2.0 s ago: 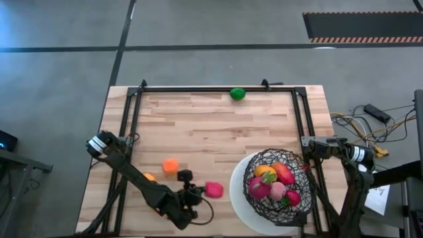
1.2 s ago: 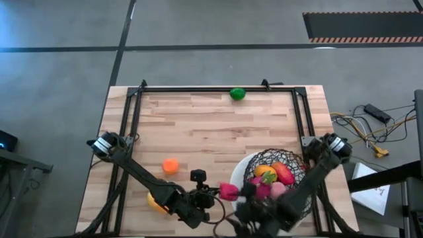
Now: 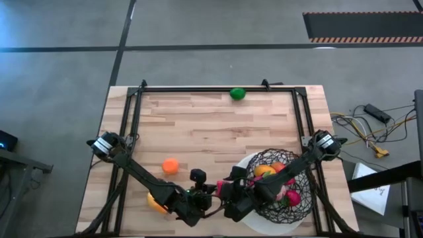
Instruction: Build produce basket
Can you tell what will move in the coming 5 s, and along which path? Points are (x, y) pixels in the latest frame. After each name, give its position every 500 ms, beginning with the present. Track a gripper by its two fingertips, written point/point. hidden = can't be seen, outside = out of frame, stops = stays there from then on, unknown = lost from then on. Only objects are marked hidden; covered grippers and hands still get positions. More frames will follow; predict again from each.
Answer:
red bell pepper: (225, 190) (233, 201) (280, 212) (278, 201) (277, 205) stops
robot's left gripper: (216, 185)/(216, 186) (215, 181)/(215, 190) (209, 177)/(212, 188) (210, 177)/(212, 188) (210, 177)/(212, 188) (210, 177)/(212, 188) (210, 177)/(212, 188) (197, 183)/(199, 195) (163, 175)/(167, 185) (163, 159)/(170, 172) (171, 157)/(177, 171)
robot's right gripper: (220, 196)/(224, 179) (229, 207)/(232, 194) (276, 218)/(280, 205) (275, 206)/(281, 195) (276, 207)/(284, 194) (282, 207)/(288, 195) (276, 203)/(277, 201) (270, 203)/(270, 203) (258, 214)/(258, 213) (253, 217)/(253, 217) (253, 217)/(253, 217)

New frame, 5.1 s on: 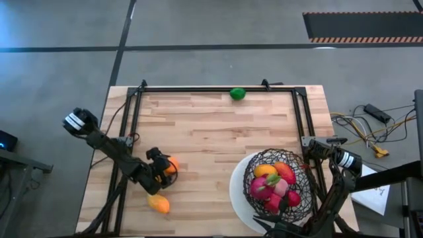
orange: (171, 165) (196, 184) (258, 170) (260, 169) (261, 168) (260, 168) stops
green lime: (237, 94) (237, 94) (237, 94) (237, 94) (237, 94) (237, 94) (237, 94) (237, 94) (237, 94) (237, 94) (237, 108)
robot's left gripper: (172, 158)/(177, 172) (200, 176)/(202, 191) (261, 159)/(262, 175) (273, 158)/(274, 173) (271, 159)/(272, 176) (261, 160)/(261, 179) (204, 163)/(212, 179) (189, 160)/(198, 173) (191, 162)/(200, 175) stops
robot's right gripper: (253, 217)/(253, 217) outside outside outside outside outside (258, 232)/(258, 232) (221, 186)/(221, 185) (222, 116)/(223, 112) (232, 96)/(238, 88) (234, 97)/(239, 88)

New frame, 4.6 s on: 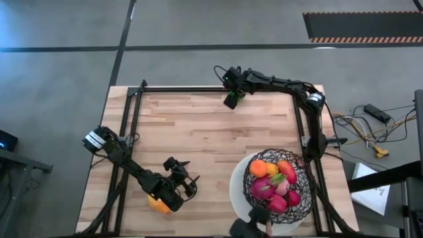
green lime: (237, 95) (238, 111) (239, 128) (242, 141) (255, 141) (258, 138) (264, 142) (267, 144) (264, 146) (260, 148) (256, 149)
robot's right gripper: (231, 96)/(237, 87) (235, 99)/(239, 90) (235, 118)/(236, 108) (229, 141)/(227, 134) (244, 145)/(245, 134) (252, 139)/(255, 127) (258, 147)/(262, 135) (257, 144)/(263, 132) (263, 152)/(272, 143) (251, 150)/(258, 142) (248, 151)/(253, 142)

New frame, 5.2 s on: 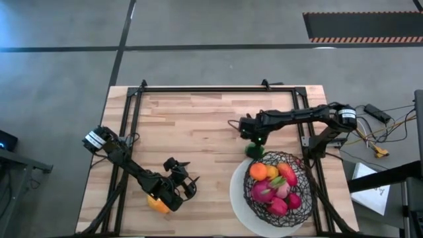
green lime: (254, 150) (254, 149) (246, 144) (248, 159) (278, 195) (295, 196) (299, 191) stops
robot's left gripper: (191, 163)/(200, 176) (191, 163)/(200, 176) (191, 163)/(200, 176) (191, 163)/(200, 176) (191, 163)/(200, 176) (191, 163)/(200, 176) (192, 164)/(201, 176) (198, 172)/(203, 188) (159, 177)/(164, 194) (142, 175)/(143, 192) (151, 178)/(150, 188)
robot's right gripper: (250, 154)/(254, 143) (250, 154)/(251, 142) (245, 146)/(246, 137) (240, 156)/(241, 144) (277, 205)/(280, 193) (291, 195)/(299, 188) (294, 195)/(305, 186) (277, 198)/(281, 183) (258, 215)/(263, 197) (253, 220)/(258, 201) (252, 230)/(254, 210)

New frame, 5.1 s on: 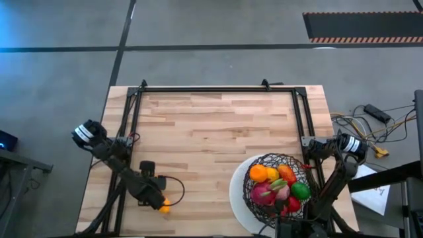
small yellow fruit: hidden hidden (223, 200) (236, 196) (248, 191) (253, 190) stops
large yellow-orange mango: (158, 202) (158, 202) (158, 202) (158, 202) (158, 202) (158, 202) (158, 202) (157, 201) (170, 199) (193, 206) (216, 214)
robot's left gripper: (151, 178)/(150, 187) (176, 182)/(176, 191) (229, 195)/(225, 205) (257, 182)/(256, 193) (256, 180)/(255, 192) (242, 176)/(240, 193) (183, 202)/(181, 218) (158, 195)/(159, 208) (165, 195)/(165, 206) (219, 209)/(215, 221) (229, 210)/(225, 222)
robot's right gripper: (252, 234)/(254, 214) outside/(257, 227) outside/(278, 234) outside/(277, 225) outside/(277, 225) outside/(276, 223) (271, 236)/(272, 216) (266, 232)/(268, 212) (264, 234)/(266, 215) (246, 230)/(249, 212) (225, 228)/(228, 210)

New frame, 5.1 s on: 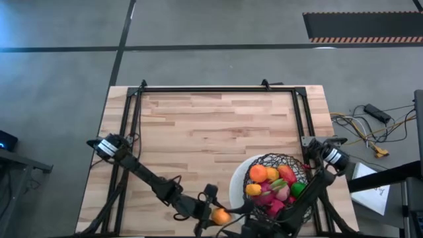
red bell pepper: (276, 209) (276, 209) (276, 209) (276, 209) (272, 208) (269, 206) stops
small yellow fruit: (253, 190) (253, 190) (253, 190) (253, 189) (252, 185) (251, 181) (250, 178) (250, 178) (250, 178) hidden (250, 178)
large yellow-orange mango: (221, 216) (221, 217) (229, 217) (249, 233) hidden hidden hidden (280, 216) stops
robot's left gripper: (229, 210)/(225, 222) (229, 214)/(223, 227) (227, 206)/(222, 219) (216, 189)/(214, 202) (215, 189)/(214, 201) (215, 189)/(214, 201) (216, 189)/(214, 201) (216, 189)/(215, 202) (219, 188)/(218, 201) (218, 182)/(219, 196) (217, 182)/(218, 195)
robot's right gripper: (223, 230)/(225, 211) (220, 225)/(221, 215) (231, 225)/(232, 215) (257, 236)/(257, 226) (288, 219)/(291, 211) (280, 220)/(283, 211) (277, 222)/(280, 206) (274, 217)/(276, 207) (258, 199)/(259, 194) (251, 161)/(252, 160) (267, 169)/(267, 169)

